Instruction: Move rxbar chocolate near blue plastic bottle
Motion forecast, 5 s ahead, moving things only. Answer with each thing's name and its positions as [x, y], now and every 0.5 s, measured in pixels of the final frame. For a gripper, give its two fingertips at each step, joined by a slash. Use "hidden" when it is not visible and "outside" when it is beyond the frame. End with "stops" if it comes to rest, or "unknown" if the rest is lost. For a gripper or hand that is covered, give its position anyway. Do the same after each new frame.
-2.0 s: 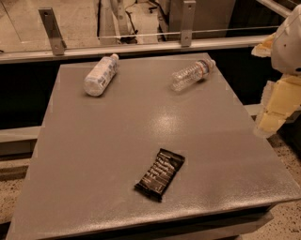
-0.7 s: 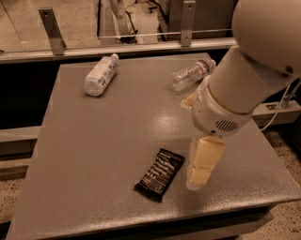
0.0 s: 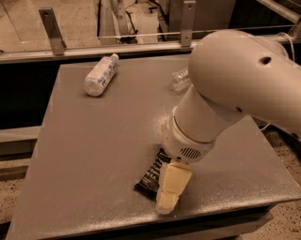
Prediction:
black rxbar chocolate bar: [160, 175] [160, 175] [160, 175] [161, 175] [166, 164] [173, 141] [182, 104] [181, 113] [174, 134] stops
robot gripper: [163, 210]/[163, 129] [153, 214]/[157, 143] [150, 204]/[155, 157] [151, 192]/[154, 167] [155, 181]/[158, 158] [162, 158]/[165, 135] [172, 120]/[175, 96] [169, 114]/[171, 97] [159, 96]/[159, 91] [148, 91]/[149, 86] [147, 92]/[148, 88]

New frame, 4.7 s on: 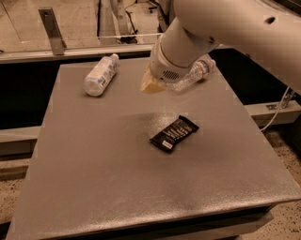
black rxbar chocolate bar: [174, 134] [174, 134] [174, 134] [174, 134] [174, 134] [174, 134] [173, 134] [172, 131] [168, 122] [161, 103] [146, 93]
robot gripper: [146, 90]/[147, 86] [148, 93]/[149, 88] [151, 111]/[151, 84] [162, 137]/[156, 80] [171, 150]/[160, 85] [176, 153]/[163, 99] [174, 147]/[163, 113] [169, 136]/[162, 120] [165, 127]/[159, 113] [157, 101]/[154, 96] [144, 90]/[142, 86]

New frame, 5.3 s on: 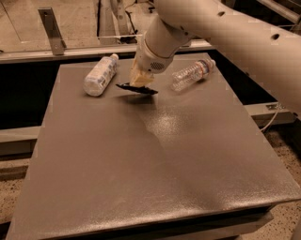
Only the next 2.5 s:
black rxbar chocolate bar: [137, 89] [129, 89] [122, 91] [118, 93] [116, 95] [116, 95]
robot gripper: [135, 85]/[133, 82] [124, 87]/[123, 83] [117, 90]/[115, 85] [113, 96]/[112, 80] [115, 109]/[113, 58] [137, 105]/[135, 40]

